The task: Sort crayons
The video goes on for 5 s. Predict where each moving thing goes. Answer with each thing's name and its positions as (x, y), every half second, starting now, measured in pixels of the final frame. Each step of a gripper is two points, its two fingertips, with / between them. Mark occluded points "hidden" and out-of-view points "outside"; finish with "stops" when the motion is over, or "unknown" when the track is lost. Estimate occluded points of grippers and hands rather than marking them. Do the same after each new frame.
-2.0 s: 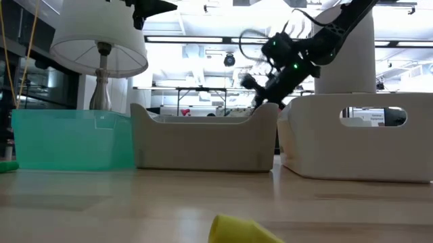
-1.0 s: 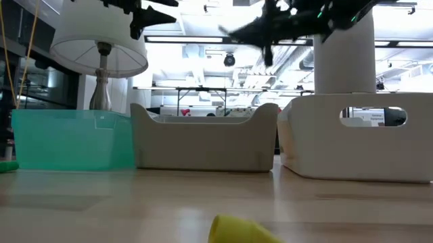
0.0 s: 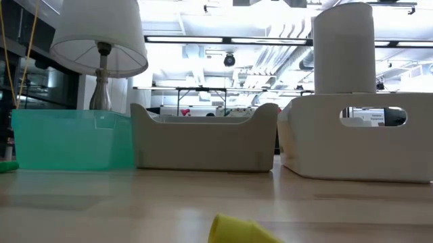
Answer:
robot's right gripper: outside outside (368, 92)/(368, 92) (347, 141)/(347, 141) (346, 167)/(348, 168) (334, 150)/(357, 157) (276, 29)/(286, 44) outside outside outside outside

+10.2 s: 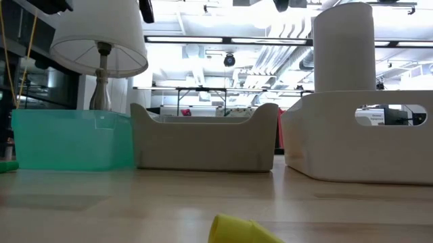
robot's left gripper: outside (208, 23)/(208, 23) (227, 108)/(227, 108) (216, 138)/(216, 138) (216, 136)/(217, 137) (217, 96)/(221, 96) (198, 15)/(200, 1) outside stops
robot's right gripper: outside outside outside outside outside outside outside outside outside (331, 107)/(344, 108) (352, 147)/(366, 146)

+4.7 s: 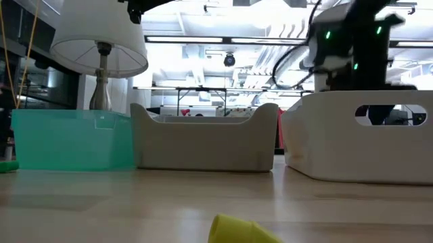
robot's right gripper: (355, 134)/(369, 133) (346, 146)/(359, 145) (347, 160)/(359, 159) (347, 161)/(351, 161) (345, 158)/(345, 158) (298, 107)/(298, 107) (287, 89)/(287, 89) (281, 93)/(281, 94) (269, 122)/(269, 122) (270, 145)/(270, 145) (271, 159)/(271, 159)

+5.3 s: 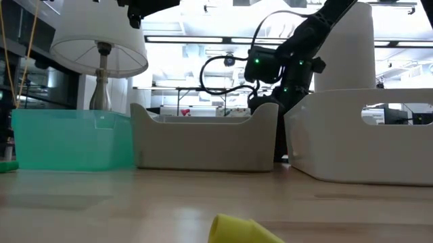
dark green crayon: (279, 161) (277, 159) (273, 158) (273, 158) (273, 158) (273, 158) (273, 154) (272, 119) (250, 38) hidden hidden
robot's left gripper: (180, 1)/outside (180, 3)/outside (180, 3)/outside (180, 3)/outside (179, 6)/outside (178, 12)/outside (178, 12)/outside (178, 12)/outside (178, 12)/outside outside outside
robot's right gripper: (272, 160)/(272, 160) (275, 158)/(275, 158) (272, 133)/(272, 133) (282, 136)/(280, 137) (280, 149)/(273, 147) (281, 159)/(274, 156) (285, 161)/(284, 160) (296, 125)/(296, 125) (265, 51)/(265, 51) (220, 3)/(220, 3) outside

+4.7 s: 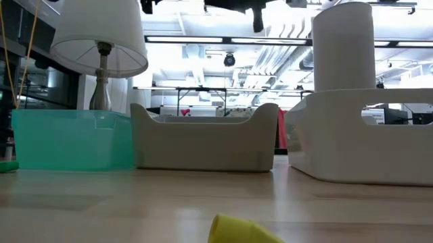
robot's left gripper: outside outside outside outside (142, 33)/(142, 33) (114, 108)/(114, 108) (105, 137)/(106, 137) (93, 139)/(100, 139) (130, 97)/(141, 91) outside outside
robot's right gripper: outside outside outside outside/(216, 5) (253, 28)/(263, 39) (264, 44)/(277, 55) (264, 44)/(277, 55) (264, 45)/(277, 55) (263, 44)/(276, 55) (241, 5)/(250, 22) (240, 69)/(241, 70)

